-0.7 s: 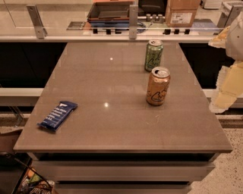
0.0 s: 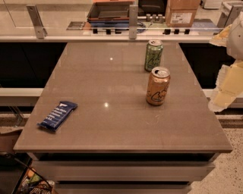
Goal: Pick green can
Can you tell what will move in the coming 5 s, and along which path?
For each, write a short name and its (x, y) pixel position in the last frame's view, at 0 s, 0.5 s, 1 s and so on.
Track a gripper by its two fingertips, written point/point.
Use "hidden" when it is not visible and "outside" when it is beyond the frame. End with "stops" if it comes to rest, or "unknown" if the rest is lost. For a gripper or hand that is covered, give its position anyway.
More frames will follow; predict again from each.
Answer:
orange soda can: (158, 86) (158, 86) (158, 86) (158, 86) (158, 86) (158, 86) (156, 86) (153, 85) stops
robot gripper with yellow fingers: (214, 108)/(211, 42) (205, 101)/(207, 39) (196, 94)/(204, 35) (187, 87)/(199, 34) (181, 81)/(195, 34) (175, 78)/(193, 35) (169, 75)/(189, 34) (162, 73)/(182, 35) (155, 69)/(175, 35) (149, 68)/(170, 37) (146, 66)/(165, 39)

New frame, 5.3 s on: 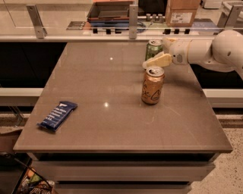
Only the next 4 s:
green soda can: (153, 56) (153, 56) (152, 56) (151, 55) (150, 51) (150, 47) (150, 39) (150, 28) (148, 18)
robot gripper with yellow fingers: (144, 65)/(161, 41) (141, 60)/(153, 45) (141, 58)/(148, 47) (141, 56)/(148, 46) (140, 53)/(147, 42) (140, 50)/(147, 39) (140, 43)/(147, 30) (139, 33)/(147, 18) (136, 23)/(146, 6)

